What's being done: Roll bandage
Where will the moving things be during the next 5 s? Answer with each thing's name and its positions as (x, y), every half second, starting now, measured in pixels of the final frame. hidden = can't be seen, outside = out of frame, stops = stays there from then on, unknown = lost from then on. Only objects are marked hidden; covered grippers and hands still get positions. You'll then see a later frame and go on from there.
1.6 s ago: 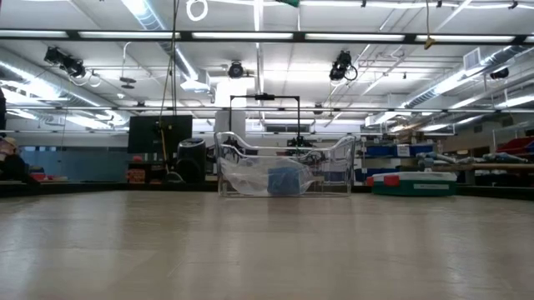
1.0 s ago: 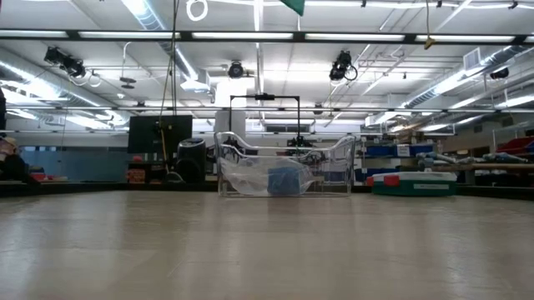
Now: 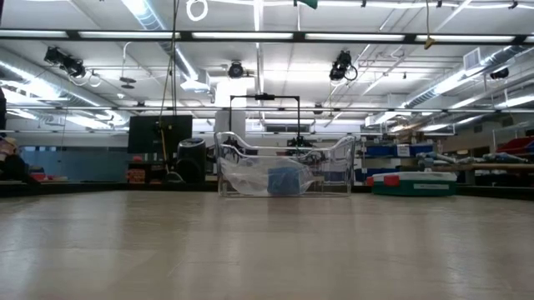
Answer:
green bandage: (309, 2) hidden hidden hidden hidden hidden hidden hidden (292, 2) (294, 2) (289, 2)

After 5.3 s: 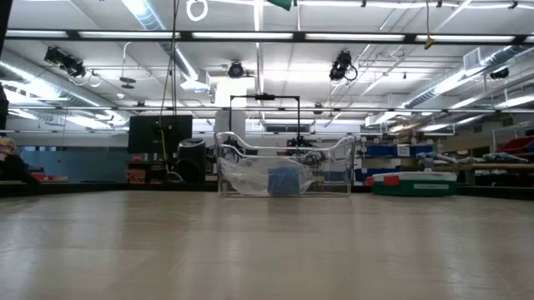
green bandage: (281, 2) hidden hidden hidden hidden hidden hidden hidden (293, 2) (278, 1) hidden

